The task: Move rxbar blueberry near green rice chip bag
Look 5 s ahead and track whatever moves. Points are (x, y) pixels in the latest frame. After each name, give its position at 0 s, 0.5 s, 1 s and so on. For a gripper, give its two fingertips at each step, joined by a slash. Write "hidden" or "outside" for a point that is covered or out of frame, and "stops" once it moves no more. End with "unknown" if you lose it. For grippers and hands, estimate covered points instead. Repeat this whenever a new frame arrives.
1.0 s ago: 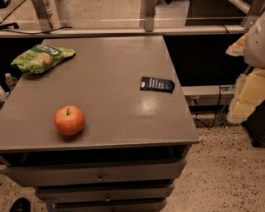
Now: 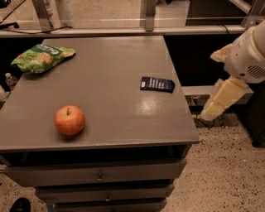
dark blue snack bar: (157, 84) (157, 84) (157, 84) (157, 84) (157, 84) (157, 84) (157, 84) (153, 81) (142, 75) (138, 74) (129, 69)
robot gripper: (204, 117)/(212, 57) (182, 108)/(196, 59) (164, 101)/(182, 63) (155, 100)/(173, 68) (150, 99)/(166, 74) (150, 95)/(162, 75) (154, 87)/(158, 79) (151, 84)/(154, 76) (140, 77)/(144, 70) (136, 76)/(140, 69) (126, 70)/(130, 64)

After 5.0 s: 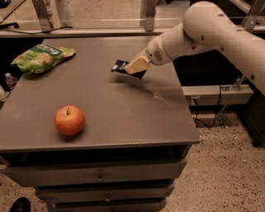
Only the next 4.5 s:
dark blue snack bar: (129, 69) (112, 60) (95, 59) (80, 62) (69, 67) stops
robot gripper: (126, 70)/(130, 64) (110, 61)/(113, 55) (92, 60)/(96, 54) (77, 63)/(81, 57) (66, 68)/(70, 62) (65, 69)/(69, 62) (65, 68)/(68, 62) (61, 73)/(71, 57) (59, 77)/(73, 51) (67, 73)/(81, 46)

